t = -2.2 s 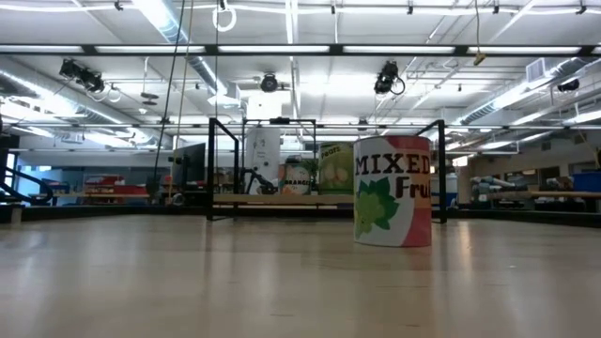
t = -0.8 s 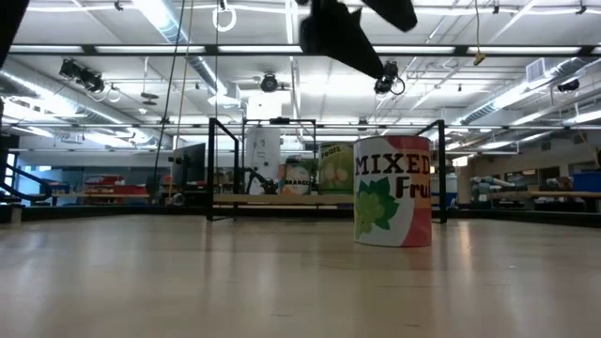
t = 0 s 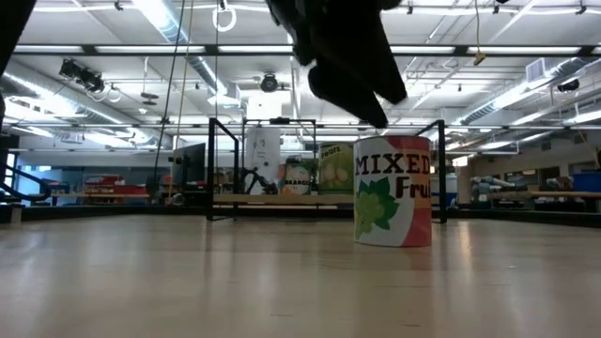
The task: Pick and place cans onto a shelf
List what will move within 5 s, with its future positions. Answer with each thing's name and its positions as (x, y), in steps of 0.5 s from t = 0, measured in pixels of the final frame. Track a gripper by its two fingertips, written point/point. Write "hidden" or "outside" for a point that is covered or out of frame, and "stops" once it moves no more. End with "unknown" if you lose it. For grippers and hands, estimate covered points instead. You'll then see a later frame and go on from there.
mixed fruit can: (393, 192) (389, 192) (391, 192) (336, 99) (272, 80) (264, 125) (263, 147) (260, 166) (258, 171) stops
robot's left gripper: (384, 125)/(400, 99) (389, 146)/(410, 131) (389, 180)/(410, 174) (361, 78)/(373, 60) (266, 70)/(268, 63) (269, 124)/(268, 118) (270, 144)/(270, 140) (263, 162)/(262, 159) (266, 164)/(264, 163) stops
robot's right gripper: outside outside outside outside/(472, 4) (370, 4)/(379, 29) (352, 32)/(366, 52) (378, 27)/(389, 47) (387, 32)/(398, 51) stops

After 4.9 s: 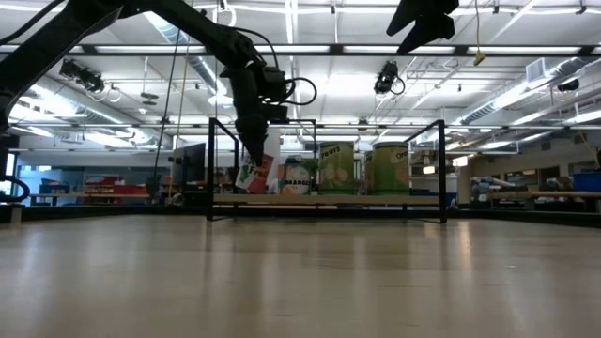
green and red spaghetti can: hidden hidden hidden hidden hidden hidden hidden hidden (593, 124) (430, 144) (304, 169)
robot's left gripper: (264, 165)/(263, 165) (264, 165)/(263, 164) (267, 158)/(266, 160) (281, 110)/(289, 94) (281, 35)/(280, 1) outside outside outside outside outside outside
robot's right gripper: (389, 33)/(400, 52) (389, 33)/(400, 52) (390, 33)/(400, 53) (417, 22)/(418, 44) (460, 7)/(443, 43) outside outside outside outside (434, 144)/(404, 156) (324, 172)/(322, 176)

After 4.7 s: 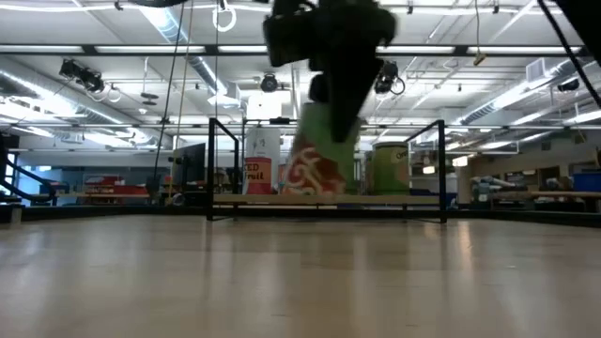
green and red spaghetti can: (320, 157) (294, 177) (299, 185) (303, 191) (303, 192) (302, 192) (302, 192) (302, 192) (302, 192) (302, 192) (282, 133)
robot's left gripper: outside outside outside (221, 48)/(222, 11) (284, 101)/(299, 74) (295, 146)/(303, 122) (326, 87)/(330, 71) (318, 113)/(327, 88) (318, 148)/(328, 133) (313, 176)/(324, 170) (298, 140)/(311, 125)
robot's right gripper: (346, 138)/(337, 149) (308, 167)/(309, 173) (322, 105)/(322, 127) (418, 15)/(417, 43) (458, 34)/(455, 60) (455, 38)/(450, 63) (436, 40)/(438, 65) (437, 41)/(437, 65) (436, 40)/(436, 64) (436, 40)/(436, 64) (444, 57)/(442, 77)

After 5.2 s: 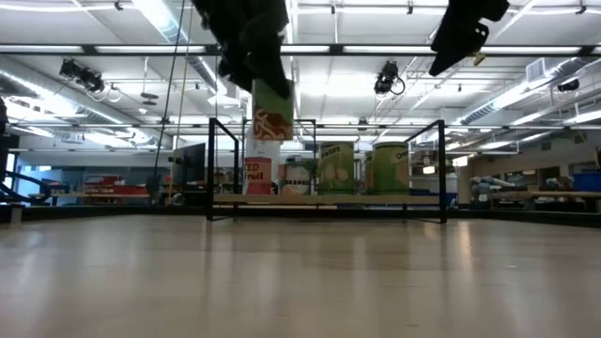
green and red spaghetti can: (273, 110) (257, 150) (256, 168) (255, 169) (254, 170) (253, 171) (254, 172) (253, 171) stops
robot's left gripper: (277, 106)/(291, 98) (256, 139)/(273, 137) (261, 157)/(270, 159) (264, 157)/(269, 159) (262, 159)/(267, 160) (260, 161)/(263, 162) (262, 160)/(268, 162) (261, 151)/(266, 152) (255, 155)/(260, 157) (254, 161)/(260, 163) (251, 162)/(258, 164)
robot's right gripper: (436, 50)/(435, 73) (419, 35)/(425, 66) (423, 29)/(427, 65) (424, 22)/(426, 64) (395, 26)/(404, 66) (384, 33)/(396, 70) (384, 34)/(395, 70) (385, 34)/(395, 70) (385, 34)/(394, 70) (384, 32)/(393, 68) (383, 30)/(391, 66)

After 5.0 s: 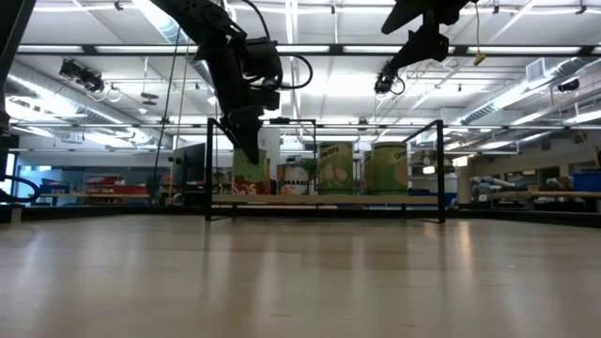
robot's left gripper: (251, 162)/(258, 164) (247, 163)/(255, 165) (253, 150)/(262, 151) (278, 79)/(292, 65) (257, 24)/(260, 17) (229, 37)/(230, 32) (174, 44)/(171, 38) (160, 69)/(156, 64) (161, 69)/(157, 66) stops
robot's right gripper: (383, 30)/(391, 66) (383, 30)/(391, 66) (382, 11)/(387, 51) outside outside (438, 4)/(433, 17) (482, 5)/(475, 18) (475, 64)/(466, 75) (468, 85)/(462, 93) stops

